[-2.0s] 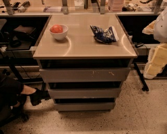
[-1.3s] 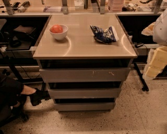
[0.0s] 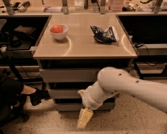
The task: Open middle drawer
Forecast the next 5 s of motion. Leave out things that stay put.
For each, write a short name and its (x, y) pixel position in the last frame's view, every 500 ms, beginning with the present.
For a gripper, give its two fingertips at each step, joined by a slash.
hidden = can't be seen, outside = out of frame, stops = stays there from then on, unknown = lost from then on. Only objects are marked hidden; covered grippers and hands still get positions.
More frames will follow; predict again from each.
robot gripper: (78, 92)/(80, 127) (77, 93)/(78, 127) (79, 91)/(76, 124) (86, 88)/(78, 118) (87, 86)/(78, 115) (90, 86)/(78, 113) (91, 84)/(78, 110) (94, 83)/(81, 109) (96, 83)/(82, 109) (100, 88)/(86, 110) (104, 90)/(89, 111)

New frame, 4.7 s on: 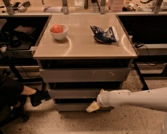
robot gripper: (102, 90)/(88, 111) (105, 90)/(90, 111) (108, 90)/(92, 111) (110, 91)/(94, 112) (111, 90)/(95, 111) (110, 90)/(94, 110) (109, 89)/(93, 109) (107, 88)/(92, 107) (107, 86)/(93, 106) (108, 86)/(94, 105) (109, 85)/(95, 104)

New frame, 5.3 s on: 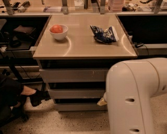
robot gripper: (111, 85)/(98, 104) (113, 83)/(101, 102) (112, 82)/(101, 100) (108, 80)/(98, 97) (106, 82)/(98, 96) (104, 83)/(98, 95) (102, 85)/(98, 95) (102, 88)/(99, 98) (103, 89)/(100, 97) (104, 90)/(101, 97) (105, 92)/(102, 99)

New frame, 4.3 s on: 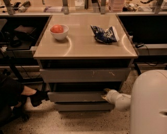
gray drawer: (85, 92) (85, 93) (85, 94) (85, 95) (85, 96) (85, 97) (85, 98) (85, 98) (85, 99) stops
robot gripper: (104, 90)/(101, 96) (104, 91)/(101, 98) (105, 93)/(102, 100) (105, 95)/(102, 102) (105, 97)/(102, 104) (105, 98)/(103, 105) (106, 99)/(103, 107) (106, 100)/(104, 108) (106, 102)/(104, 109) (107, 103)/(105, 110) (107, 104)/(105, 110)

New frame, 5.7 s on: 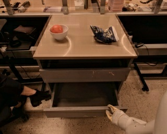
robot gripper: (108, 105)/(106, 111) (108, 107)/(106, 112) (108, 107)/(106, 112) (107, 108)/(106, 112) (107, 109)/(106, 113) (107, 109)/(105, 113) (107, 110)/(105, 113) (107, 110)/(105, 113) (107, 110)/(105, 113) (110, 104)/(102, 123) (113, 99)/(102, 127)

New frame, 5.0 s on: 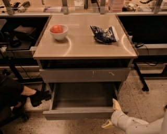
robot gripper: (113, 99)/(102, 127) (112, 96)/(102, 123) (112, 96)/(103, 122) (111, 97)/(102, 122) (110, 99)/(102, 121) (108, 101)/(102, 119) (105, 105)/(102, 116) (105, 107)/(102, 117) (105, 108)/(102, 118) (106, 109)/(103, 119) (106, 110)/(103, 121)

